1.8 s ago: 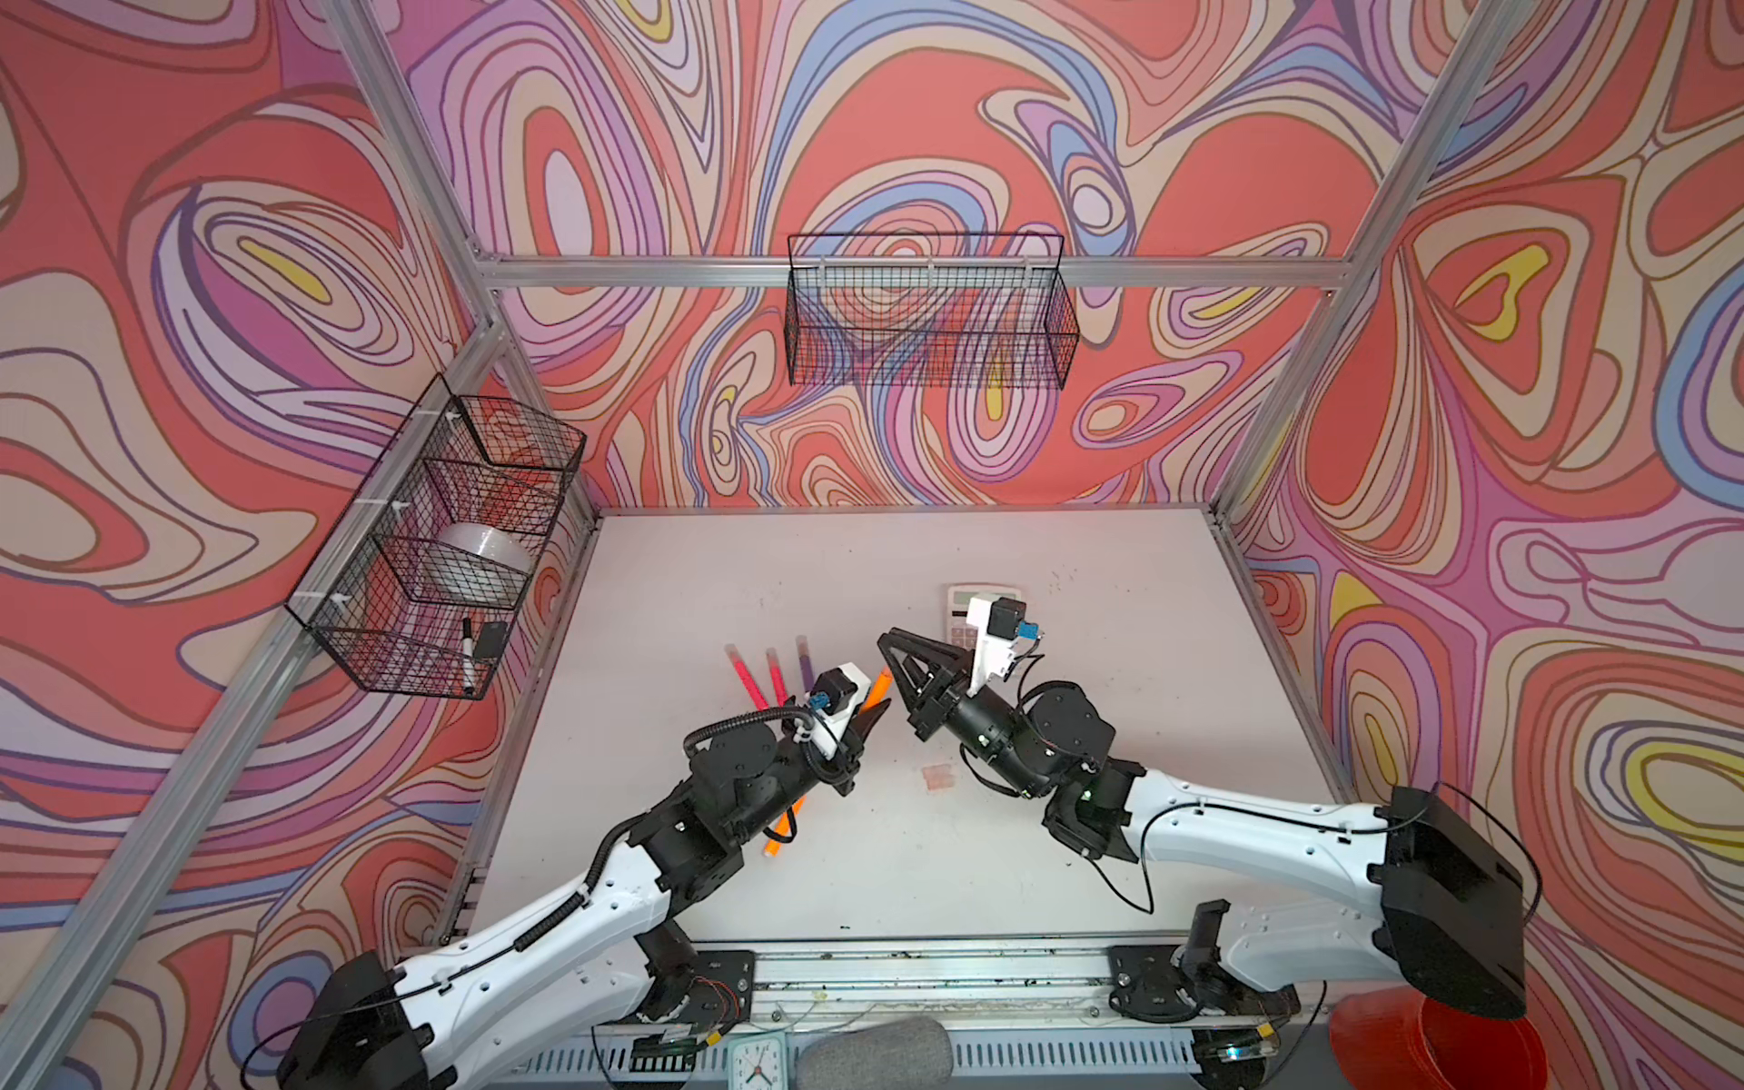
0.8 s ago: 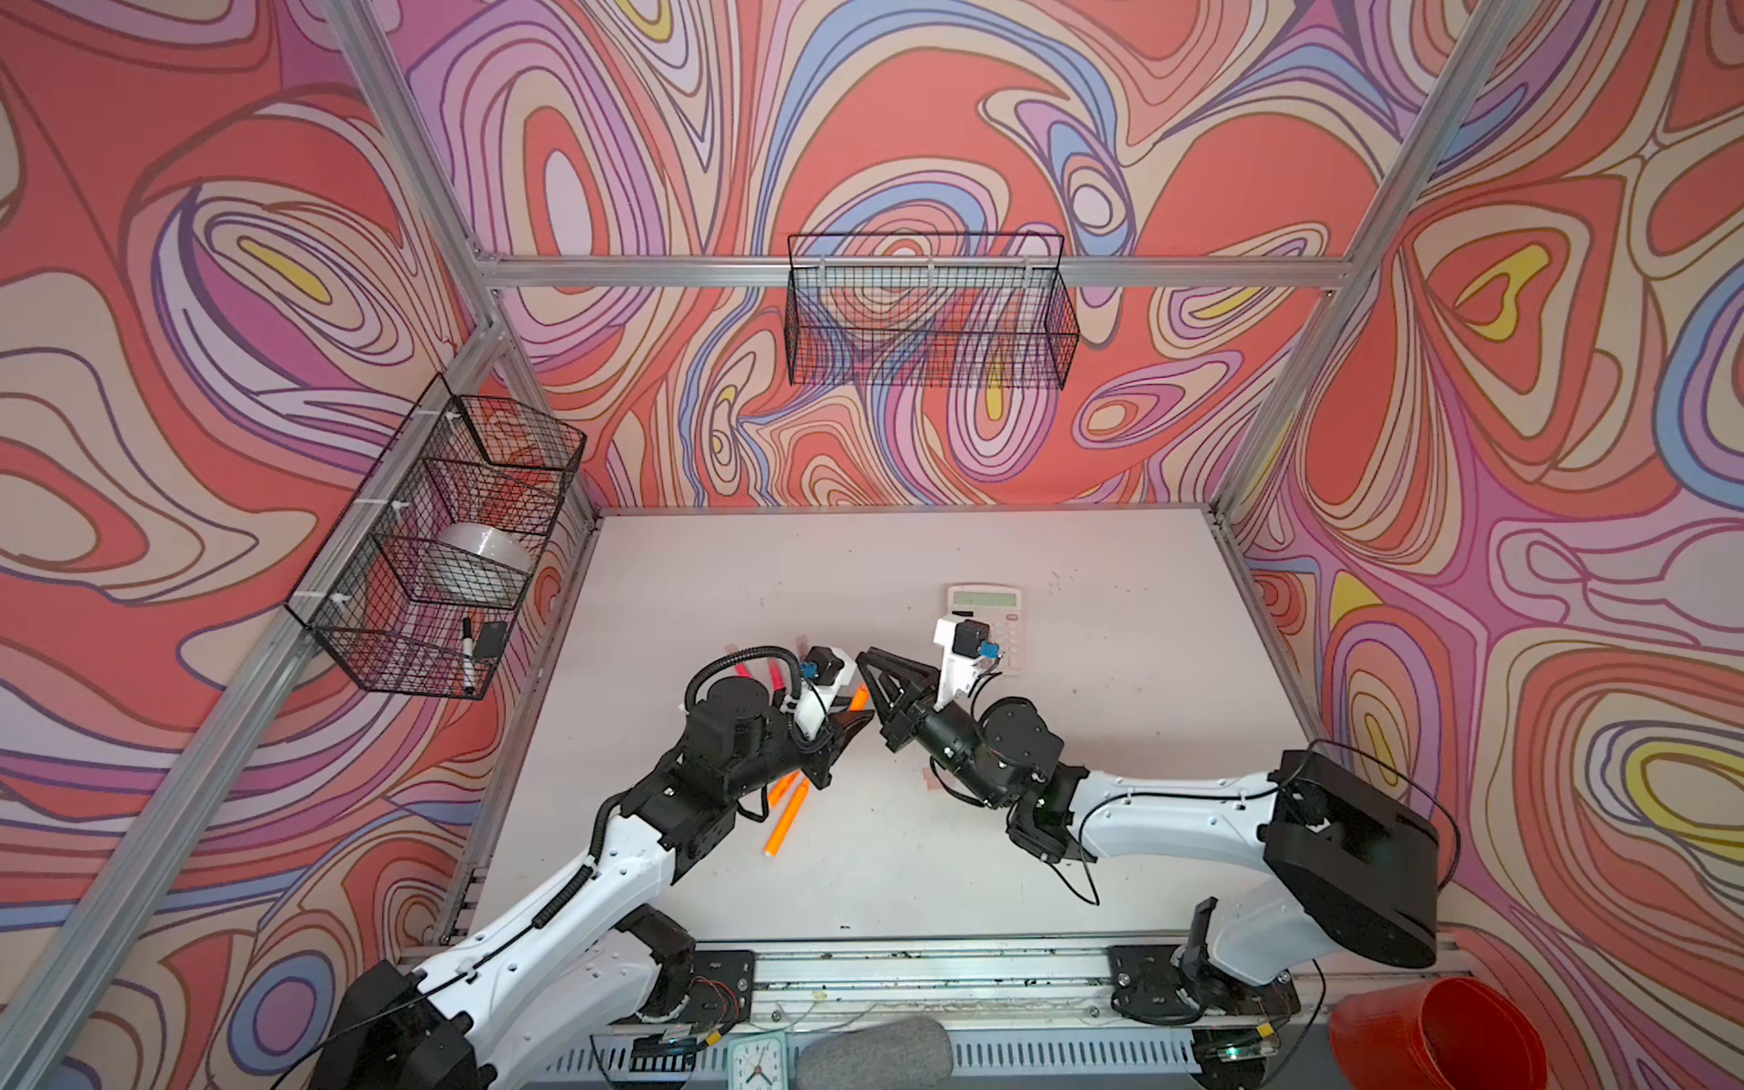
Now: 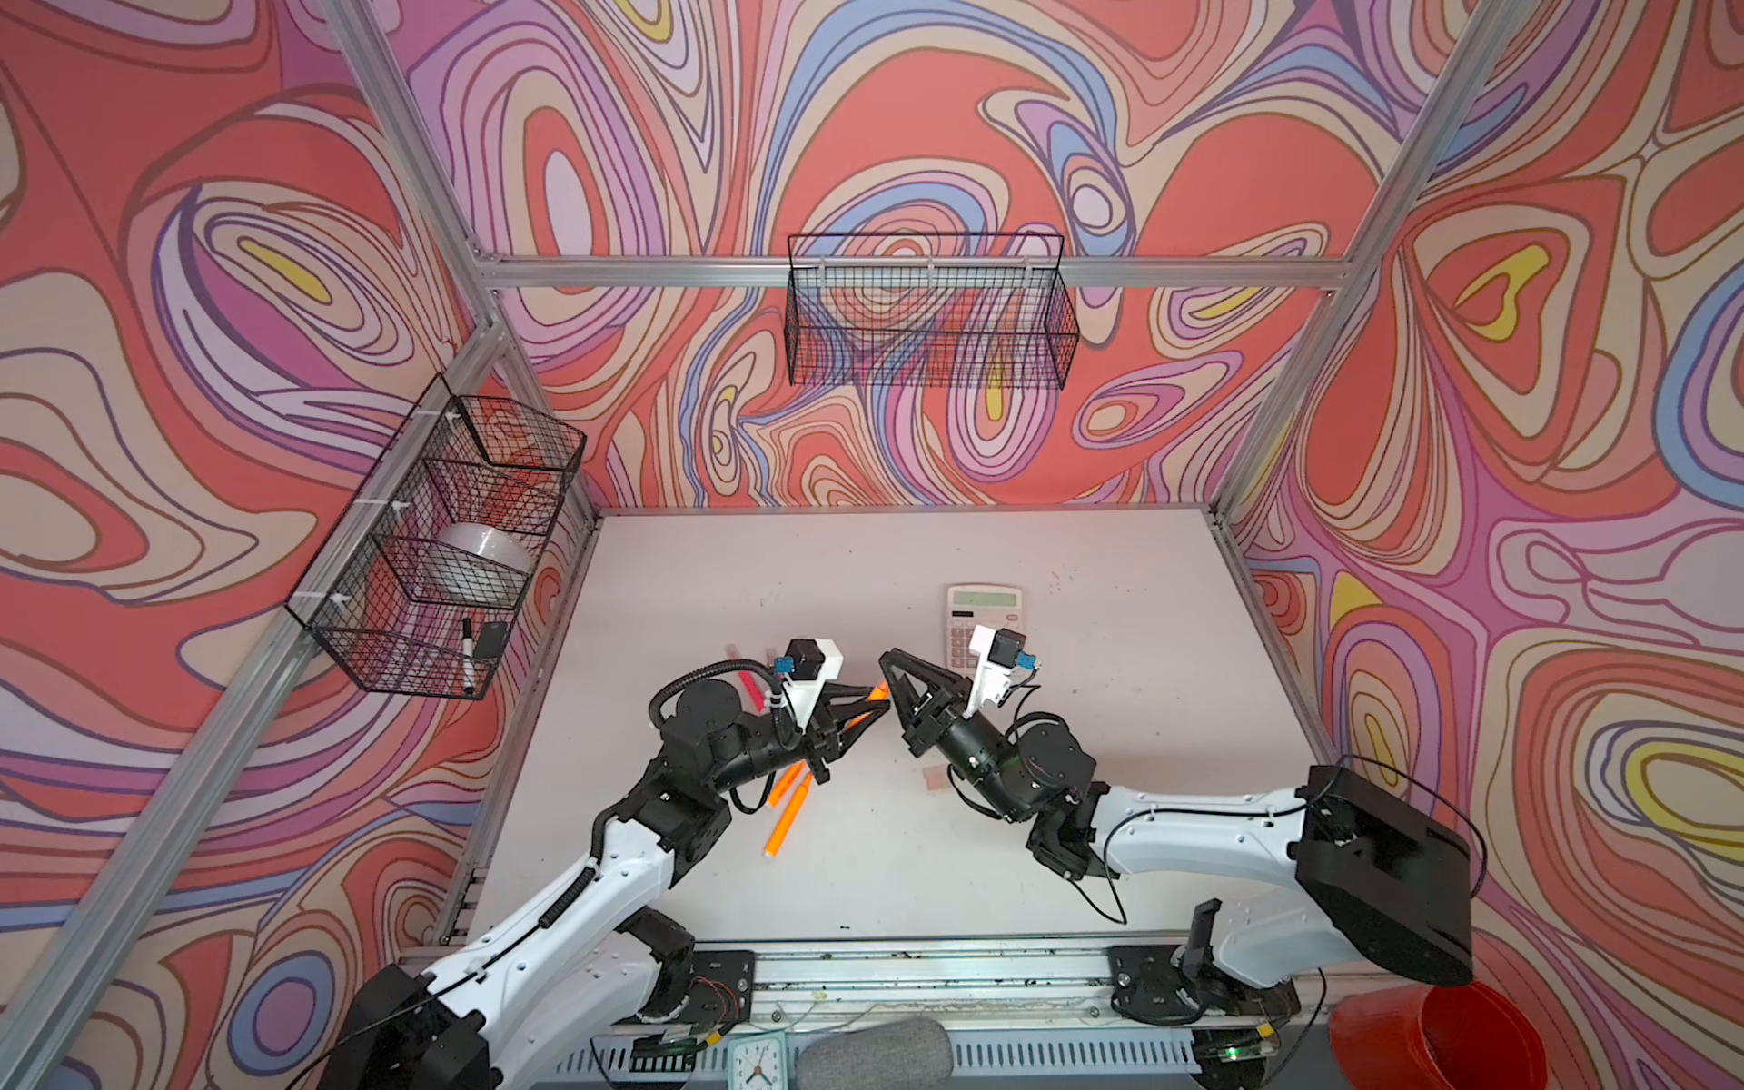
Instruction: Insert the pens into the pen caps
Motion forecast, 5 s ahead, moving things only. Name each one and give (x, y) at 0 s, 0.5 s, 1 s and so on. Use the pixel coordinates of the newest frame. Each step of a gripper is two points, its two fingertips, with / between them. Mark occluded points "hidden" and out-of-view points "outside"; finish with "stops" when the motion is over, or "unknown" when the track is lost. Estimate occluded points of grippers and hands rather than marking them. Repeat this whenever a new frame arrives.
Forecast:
orange highlighter pen: (858, 711) (854, 726) (850, 741) (854, 730) (857, 718) (850, 704) (837, 688) stops
robot's left gripper: (879, 689)/(884, 697) (871, 698)/(875, 707) (833, 672)/(862, 704) (787, 672)/(831, 691) (703, 707)/(769, 692) (679, 736)/(745, 698) (715, 758)/(780, 736) (756, 785)/(816, 781) (766, 803)/(817, 806) (780, 813)/(818, 816) (789, 817)/(813, 819)
robot's right gripper: (881, 665)/(885, 664) (870, 672)/(874, 670) (863, 693)/(868, 692) (850, 679)/(855, 678) (834, 669)/(839, 668) (832, 653)/(837, 653) (818, 637)/(828, 639) (830, 640)/(858, 644) (899, 668)/(925, 671) (923, 675)/(948, 679) (925, 674)/(949, 679)

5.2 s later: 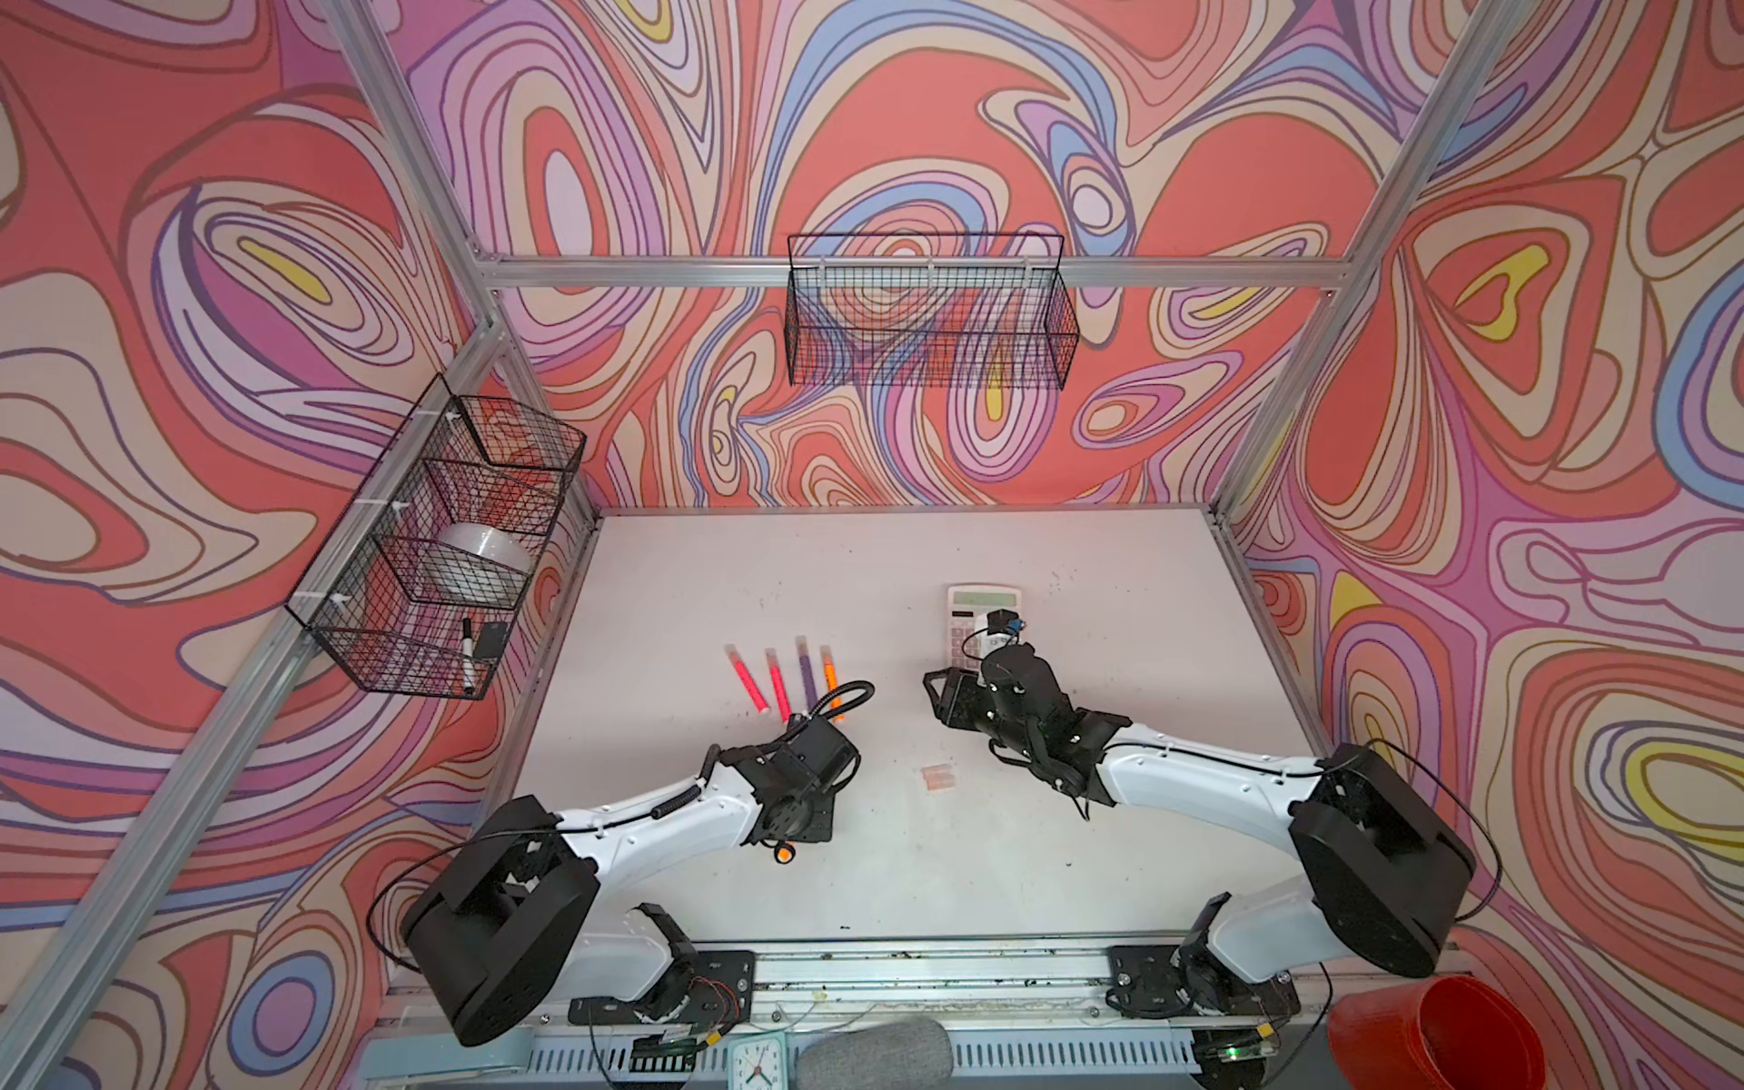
orange highlighter pen: (796, 820) (825, 797) (864, 740) (877, 754) (875, 750) (865, 739) (856, 729) stops
robot's left gripper: (794, 816)/(811, 818) (811, 812)/(819, 813) (862, 743)/(869, 744) (877, 746)/(883, 749) (874, 742)/(885, 746) (870, 747)/(887, 753) (874, 747)/(881, 749) (849, 725)/(857, 726) (847, 730)/(855, 733) stops
robot's right gripper: (926, 677)/(950, 681) (910, 693)/(933, 696) (885, 720)/(906, 723) (868, 712)/(884, 716) (872, 711)/(876, 712) (866, 711)/(870, 712) (864, 712)/(869, 713) (906, 702)/(932, 705) (923, 776)/(954, 774) stops

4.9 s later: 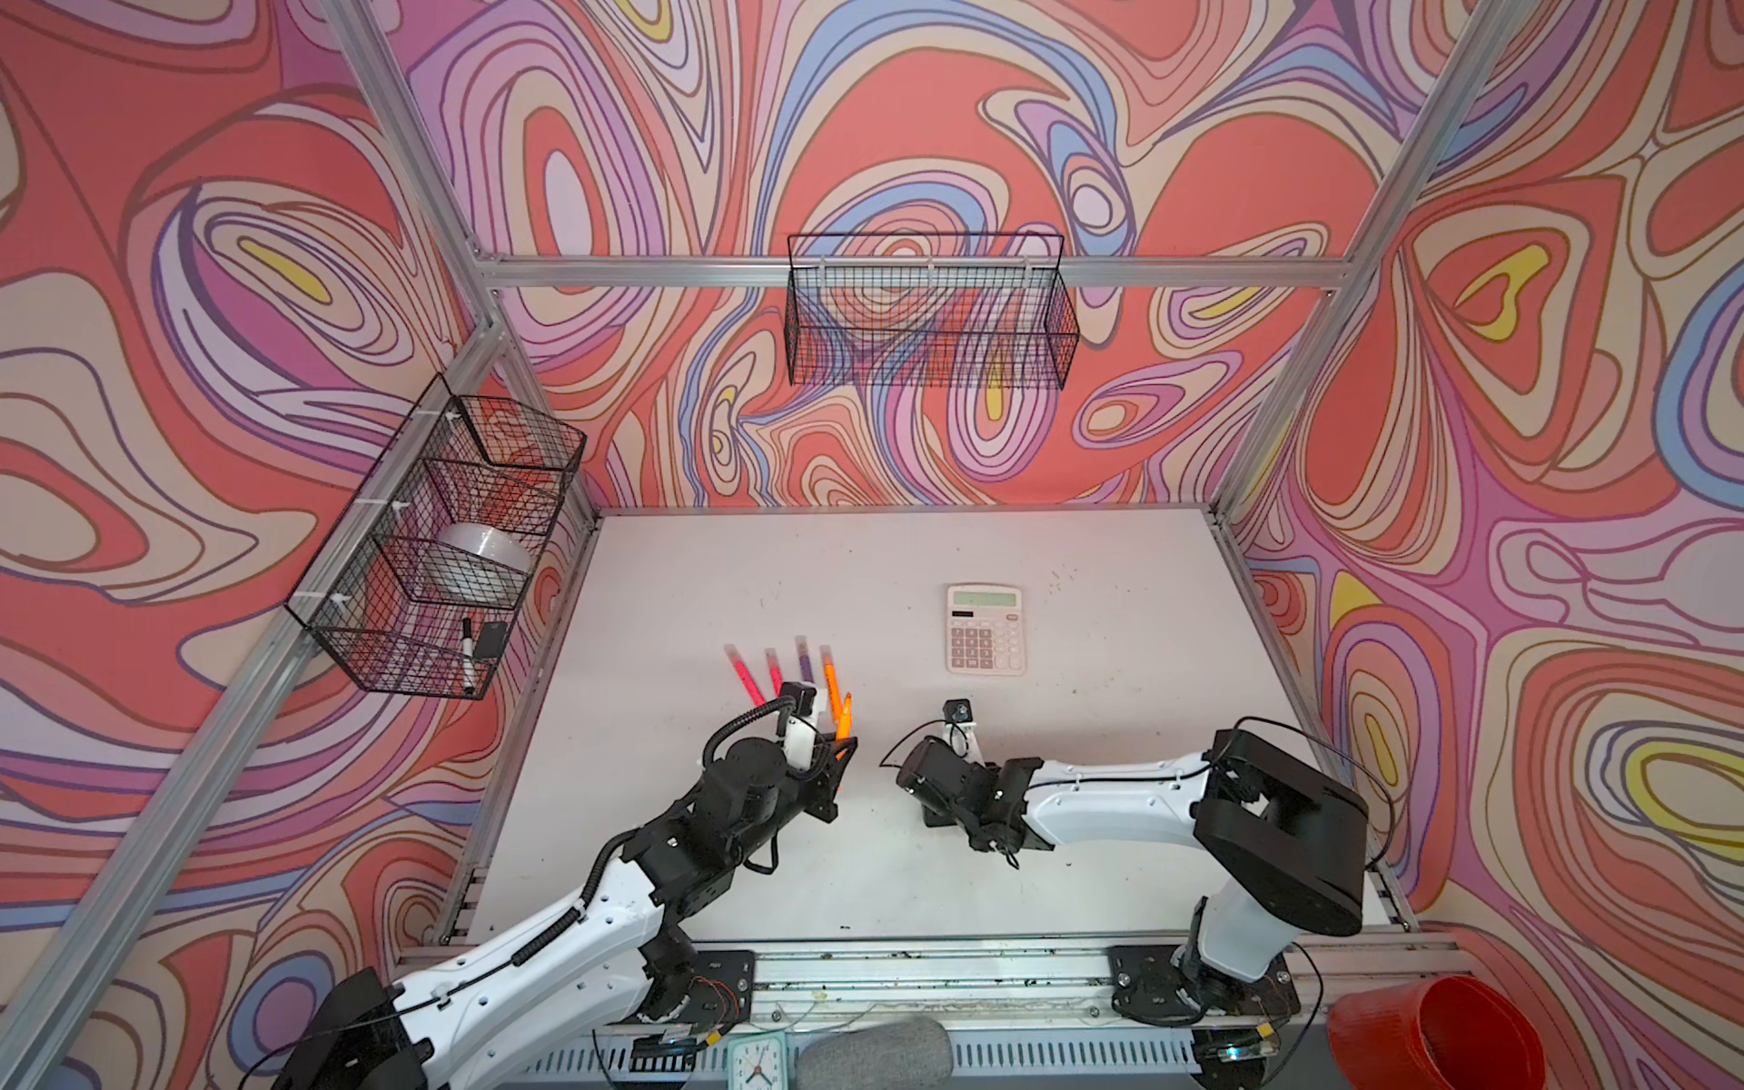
orange highlighter pen: (845, 733) (845, 733) (842, 733) (839, 736) (839, 736) (839, 736) (839, 736) (837, 736) (839, 740) (868, 757) (883, 765)
robot's left gripper: (845, 738)/(853, 741) (846, 738)/(853, 741) (845, 738)/(853, 741) (842, 740)/(850, 743) (842, 741)/(849, 744) (843, 741)/(850, 744) (843, 741)/(850, 744) (842, 741)/(850, 744) (835, 737)/(842, 739) (881, 755)/(887, 759) (891, 761)/(896, 766)
robot's right gripper: (929, 782)/(964, 779) (969, 790)/(997, 788) (963, 782)/(991, 782) (962, 762)/(979, 764) (966, 766)/(980, 766) (960, 772)/(981, 771) (964, 773)/(973, 772) (962, 767)/(968, 767) (975, 769)/(981, 769) (964, 694)/(969, 694) (914, 672)/(918, 672)

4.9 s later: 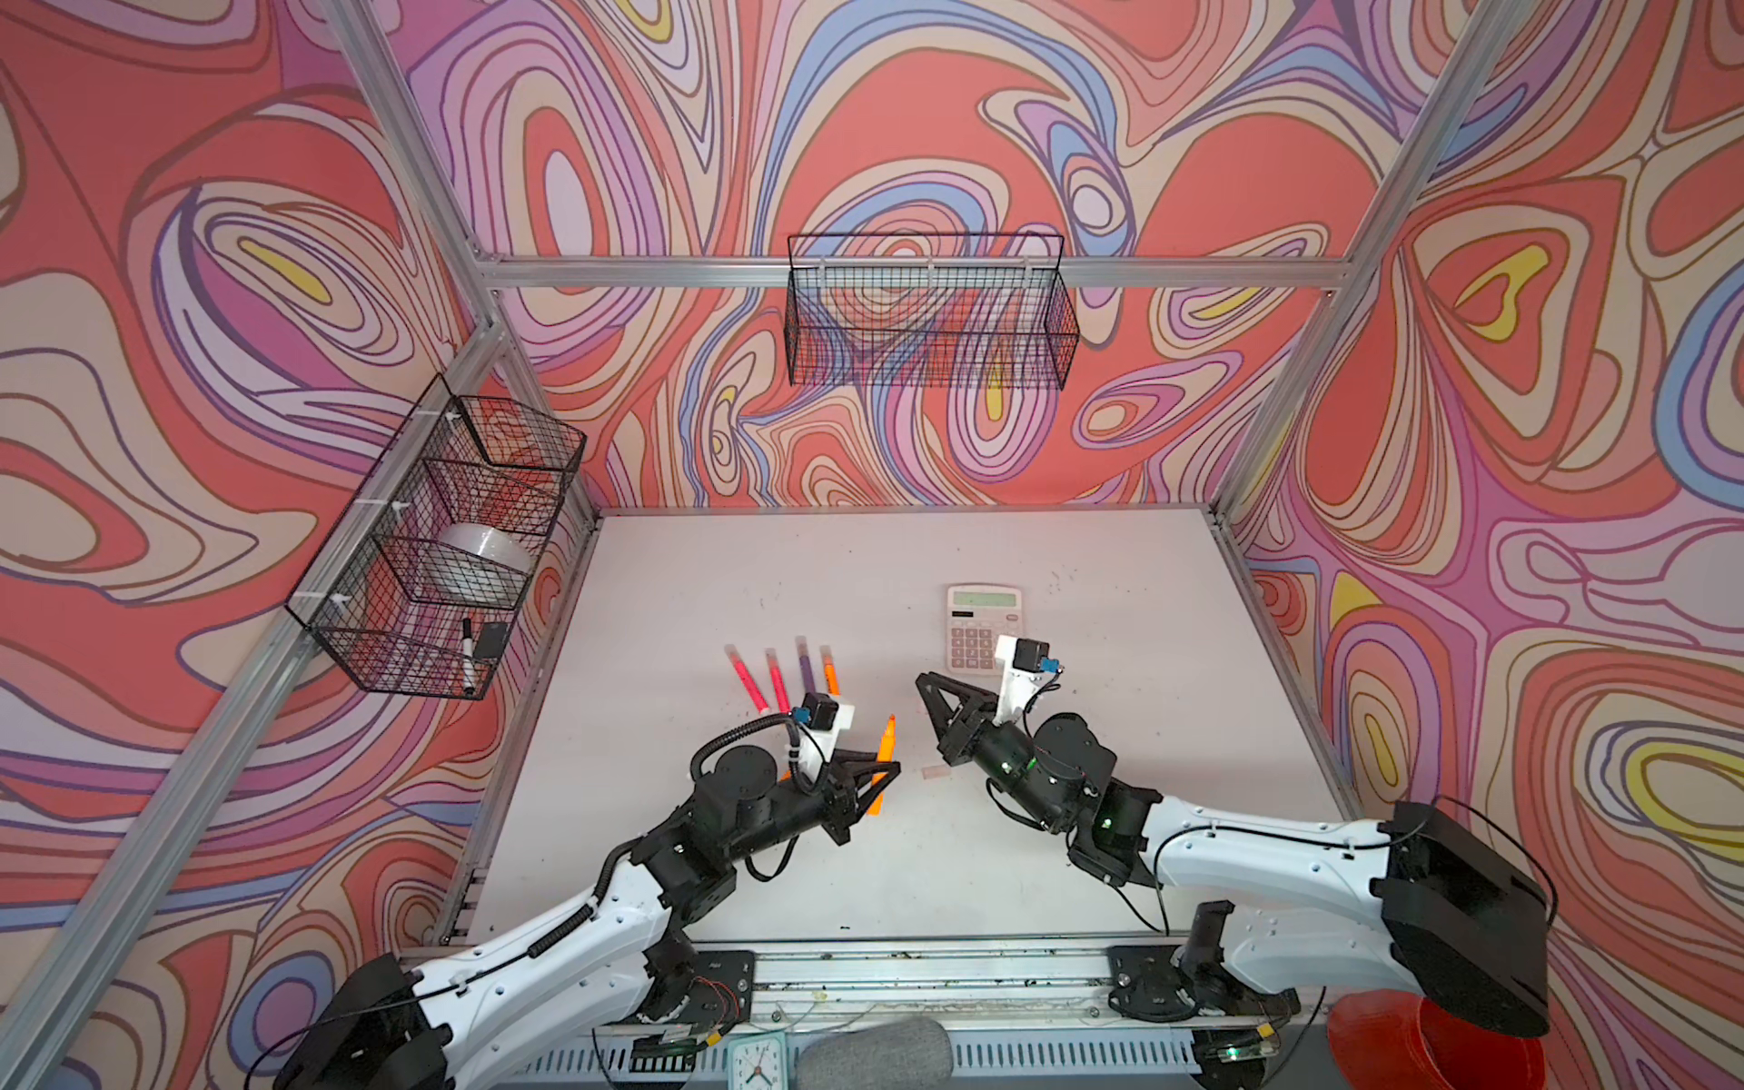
translucent orange pen cap: (921, 681) (902, 676) (891, 678) (885, 677) (877, 681) (873, 696) (870, 713) (869, 715) (869, 715) (870, 716) (877, 704)
robot's right gripper: (921, 677)/(925, 677) (900, 668)/(903, 668) (890, 673)/(893, 672) (886, 673)/(889, 673) (875, 677)/(878, 677) (873, 683)/(876, 683) (861, 709)/(876, 701) (889, 707)/(916, 691) (852, 681)/(874, 672) stops

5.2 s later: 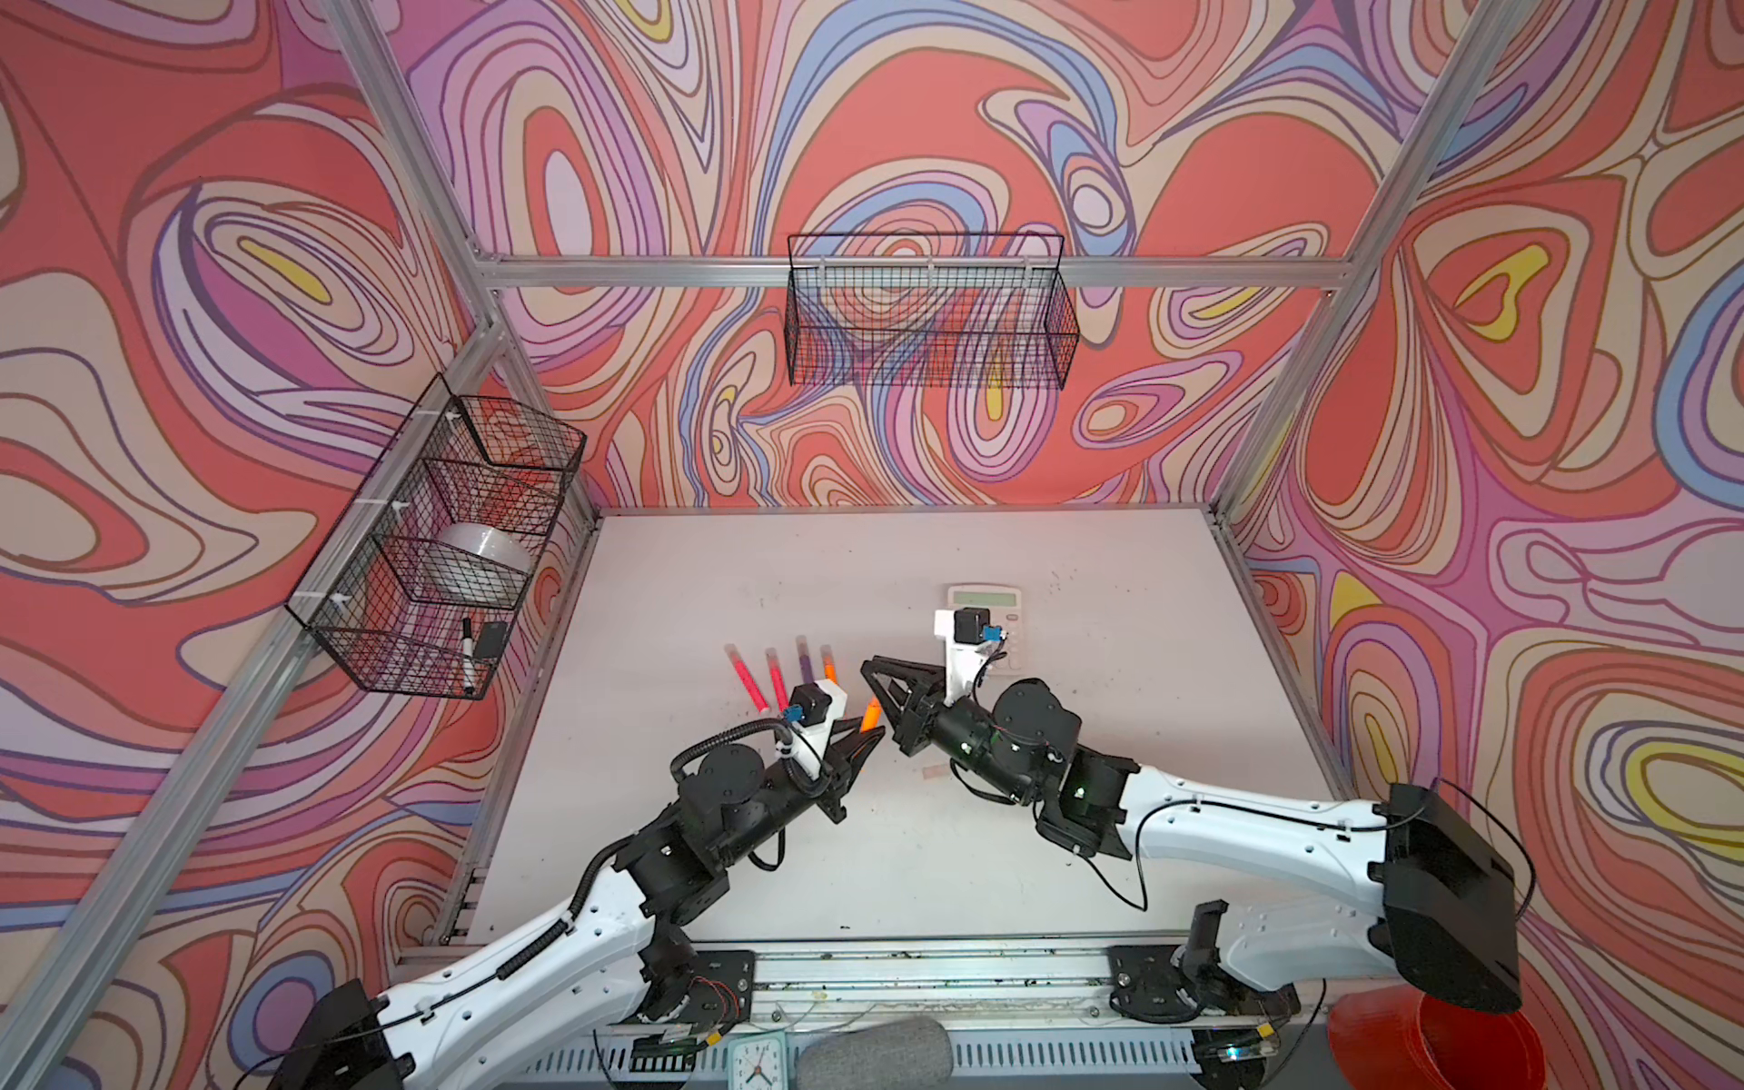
orange highlighter pen: (864, 730) (864, 700) (860, 705) (856, 710) (858, 725) (853, 687) (847, 679) (849, 726) (863, 743) (870, 714) (866, 705)
translucent orange pen cap: (880, 698) (883, 670) (879, 675) (875, 680) (883, 698) (883, 662) (877, 654) (870, 704) (874, 720) (869, 688) (860, 679)
robot's left gripper: (872, 718)/(879, 724) (870, 678)/(878, 685) (858, 671)/(865, 678) (857, 695)/(864, 702) (864, 710)/(871, 717) (867, 661)/(874, 671) (862, 654)/(869, 663) (842, 660)/(860, 680) (737, 645)/(805, 662) (716, 728)/(783, 720) (729, 772)/(792, 760)
robot's right gripper: (864, 669)/(867, 668) (868, 640)/(872, 638) (862, 641)/(866, 639) (867, 665)/(870, 664) (877, 681)/(881, 680) (879, 638)/(883, 637) (871, 629)/(875, 627) (860, 652)/(865, 651) (865, 692)/(870, 692) (857, 654)/(862, 654) (848, 655)/(858, 655)

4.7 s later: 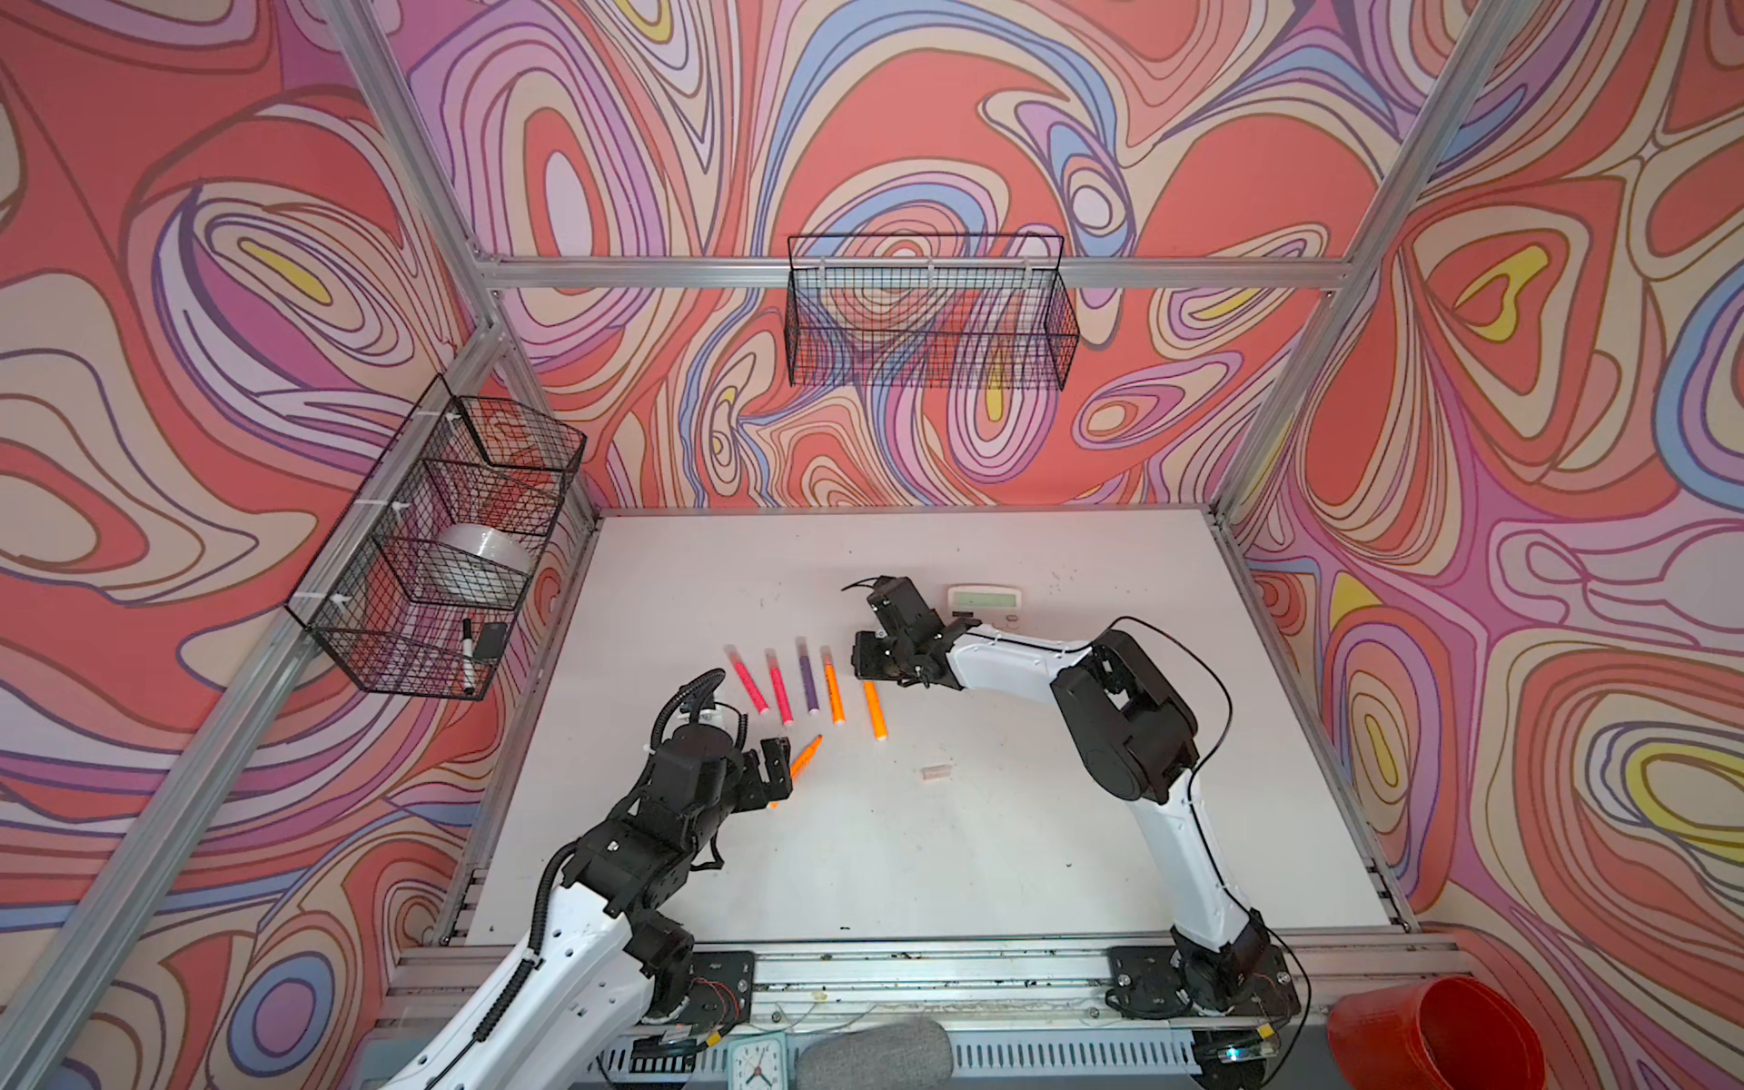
orange highlighter pen: (793, 771) (793, 771) hidden hidden hidden (837, 729) (846, 740) (854, 750) (853, 744) (847, 732) (840, 721)
robot's left gripper: (719, 754)/(785, 743) (741, 782)/(802, 771) (782, 768)/(830, 767) (794, 774)/(821, 776) (809, 774)/(816, 775) (843, 731)/(851, 733) (855, 740)/(861, 742) (856, 742)/(863, 744) (847, 738)/(873, 747) (854, 737)/(873, 744) (852, 729)/(860, 732)
robot's right gripper: (855, 658)/(859, 658) (847, 655)/(873, 657) (888, 659)/(918, 661) (898, 659)/(927, 662) (906, 667)/(933, 671) (862, 709)/(888, 711) (851, 706)/(871, 710) (847, 704)/(860, 706) (851, 706)/(855, 707) (846, 706)/(850, 706) (841, 707)/(865, 710)

